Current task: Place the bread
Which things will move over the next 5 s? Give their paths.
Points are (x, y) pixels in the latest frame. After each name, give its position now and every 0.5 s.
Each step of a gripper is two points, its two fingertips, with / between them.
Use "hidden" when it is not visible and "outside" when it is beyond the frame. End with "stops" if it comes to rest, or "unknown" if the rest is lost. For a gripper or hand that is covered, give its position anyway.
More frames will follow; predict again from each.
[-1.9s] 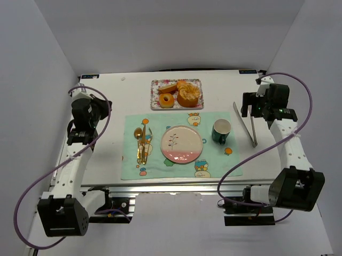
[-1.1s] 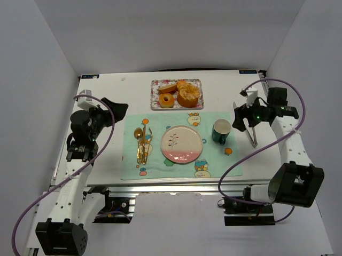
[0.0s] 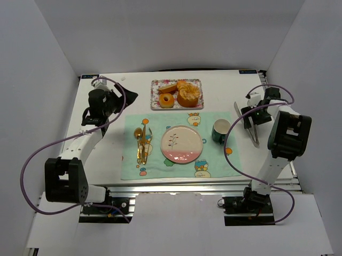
metal tongs: (249, 124) (249, 122) (250, 106) (217, 93) (207, 96) (207, 97) (207, 97) (207, 97) (207, 99) (208, 100) (207, 95)
large round bread: (188, 95) (188, 95) (188, 95) (188, 95) (188, 95) (188, 96) (188, 96) (188, 96) (188, 96) (188, 96) (184, 90)
robot's right gripper: (246, 128)/(259, 123) (247, 129)/(254, 127) (249, 116)/(251, 115) (221, 97)/(224, 94) (208, 101)/(211, 96) (208, 101)/(211, 95) (209, 102)/(212, 95) (211, 102)/(214, 94) (212, 104)/(215, 97) (214, 103)/(215, 101) (213, 98)/(214, 96)

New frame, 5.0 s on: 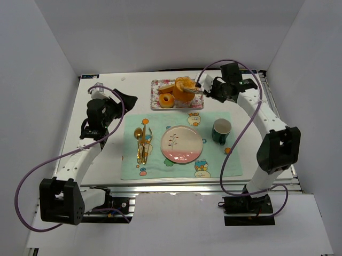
metal tongs: (207, 94) (206, 115) (206, 130) (206, 138) (206, 139) (205, 137) (193, 113) (183, 101) (179, 103) (178, 103) (178, 105)
large round bread: (184, 89) (181, 111) (181, 128) (182, 138) (182, 141) (182, 144) stops
robot's left gripper: (125, 104)/(136, 97) (125, 106)/(136, 99) (125, 106)/(136, 99) (125, 107)/(136, 100) (126, 107)/(136, 100) (126, 107)/(136, 100) (126, 108)/(137, 101) (125, 109)/(136, 102) stops
robot's right gripper: (213, 97)/(214, 95) (215, 116)/(216, 113) (216, 136)/(216, 133) (216, 141)/(216, 134) (215, 141)/(215, 134) (214, 140)/(214, 133) (198, 111)/(200, 106) (181, 105)/(185, 101) (181, 107)/(185, 102) (179, 109)/(184, 104) (181, 110)/(182, 108)

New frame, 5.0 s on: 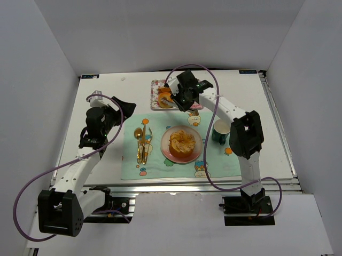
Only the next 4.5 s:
metal tongs: (178, 106) (180, 102) (181, 101) (188, 106) (201, 126) (209, 139) (211, 142) (209, 140) (208, 127) (241, 105)
bagel: (166, 100) (164, 99) (162, 97) (165, 100) (172, 119) (179, 133) (181, 136) stops
robot's left gripper: (124, 111)/(134, 104) (124, 112)/(135, 105) (124, 112)/(135, 105) (124, 112)/(135, 105) (124, 112)/(135, 105) (125, 113)/(136, 106) (125, 113)/(136, 106) (125, 113)/(136, 106) (125, 113)/(136, 106) (141, 111)/(141, 111)
robot's right gripper: (181, 110)/(182, 108) (181, 106)/(183, 104) (183, 105)/(184, 103) (190, 110)/(192, 108) (207, 134)/(208, 132) (213, 141)/(213, 138) (214, 145)/(215, 141) (213, 147)/(214, 139) (211, 138)/(212, 131) (241, 103)/(243, 103)

